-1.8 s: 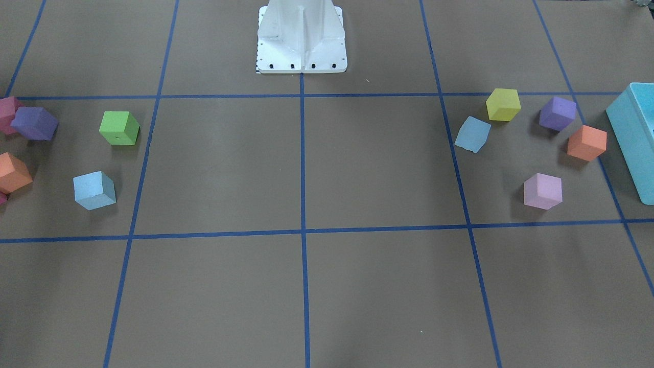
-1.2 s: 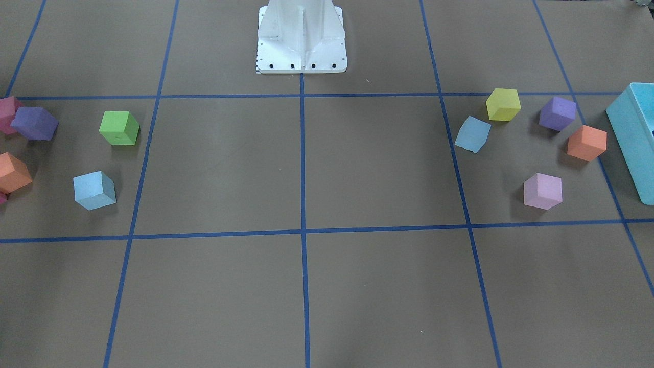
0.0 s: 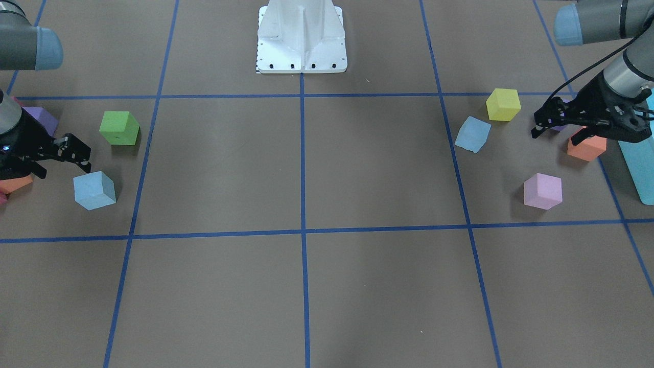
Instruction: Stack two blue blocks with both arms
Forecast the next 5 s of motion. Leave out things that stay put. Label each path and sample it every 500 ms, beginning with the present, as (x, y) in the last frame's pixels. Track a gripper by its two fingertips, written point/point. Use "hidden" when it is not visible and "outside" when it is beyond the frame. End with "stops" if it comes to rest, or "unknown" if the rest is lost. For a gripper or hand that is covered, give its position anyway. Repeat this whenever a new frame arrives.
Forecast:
light blue block: (94, 190) (94, 190) (94, 190) (94, 190) (94, 190) (94, 190) (94, 190) (94, 190) (94, 190) (104, 191) (129, 187)
robot's left gripper: (572, 143)/(535, 136) (537, 134)/(502, 126) (525, 130)/(490, 123) (522, 129)/(487, 121) (516, 127)/(482, 120) (512, 127)/(478, 120) (506, 128)/(472, 121) (502, 130)/(468, 123) (503, 130)/(469, 122) (496, 131)/(463, 121) (494, 133)/(461, 122)
robot's right gripper: (88, 170)/(46, 176) (97, 184)/(56, 191) (110, 190)/(70, 197) (115, 190)/(75, 197) (113, 188)/(74, 197) (109, 186)/(69, 196) (109, 187)/(70, 196) (112, 189)/(76, 197) (111, 190)/(83, 197) (118, 190)/(93, 197) (132, 188)/(106, 195)

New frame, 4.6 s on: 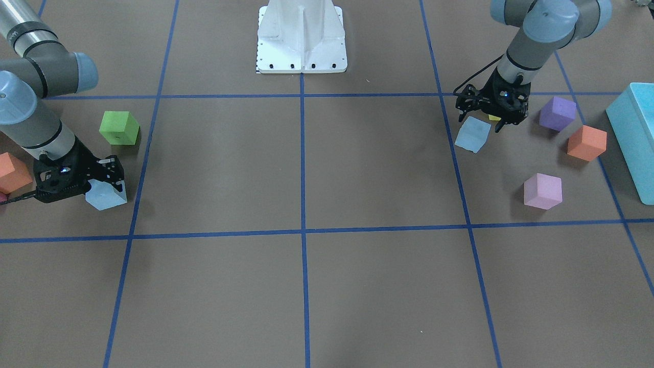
light blue block: (105, 191) (133, 186) (162, 180) (192, 174) (225, 166) (244, 164) (260, 164) (273, 166) (287, 169) (293, 176) (299, 184)
light blue block: (472, 134) (472, 134) (472, 134) (472, 134) (472, 134) (474, 135) (474, 136) (465, 138) (457, 139) (445, 142) (433, 145)
robot's left gripper: (495, 131)/(462, 121) (495, 134)/(462, 122) (496, 138)/(464, 125) (495, 143)/(463, 130) (493, 144)/(462, 133) (489, 144)/(462, 136) (486, 145)/(465, 140) (476, 140)/(457, 135) (469, 146)/(449, 142) (454, 150)/(433, 147) (446, 151)/(425, 147)
robot's right gripper: (120, 190)/(94, 197) (137, 187)/(111, 194) (173, 180)/(147, 186) (210, 173)/(185, 177) (240, 165)/(215, 169) (258, 165)/(233, 166) (272, 166)/(248, 166) (287, 166)/(263, 166) (299, 169)/(275, 170) (302, 180)/(276, 181) (311, 186)/(286, 187)

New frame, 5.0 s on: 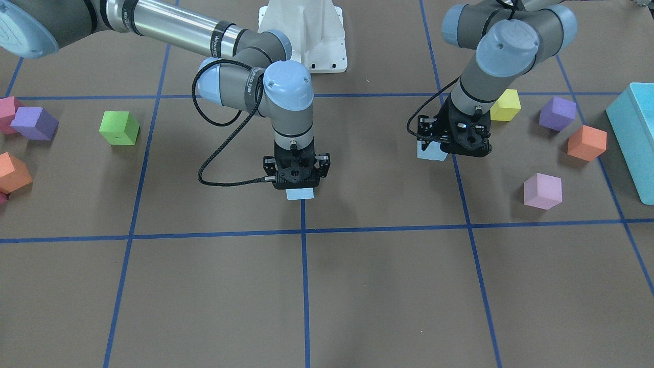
light blue block: (433, 145) (420, 150) (406, 154) (392, 158) (355, 166) (317, 174) (307, 176) stops
robot's left gripper: (446, 151)/(425, 147) (443, 151)/(421, 147) (431, 154)/(409, 152) (408, 161)/(385, 160) (371, 175)/(348, 175) (341, 178)/(318, 178) (325, 182)/(301, 182) (323, 181)/(300, 181) (322, 181)/(297, 181) (322, 181)/(294, 181) (330, 183)/(291, 183)
robot's right gripper: (311, 186)/(286, 187) (316, 187)/(290, 188) (317, 184)/(280, 187) (277, 190)/(238, 195) (253, 202)/(212, 208) (246, 205)/(205, 211) stops

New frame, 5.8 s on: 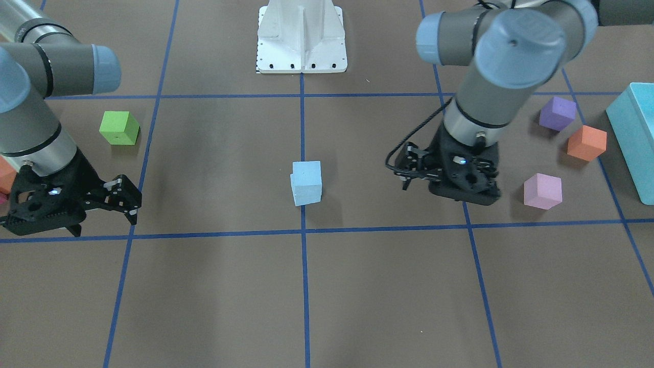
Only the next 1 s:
robot's left gripper: (454, 196)/(407, 185) (617, 206)/(563, 188) outside
robot's right gripper: (135, 221)/(84, 232) (47, 206)/outside outside

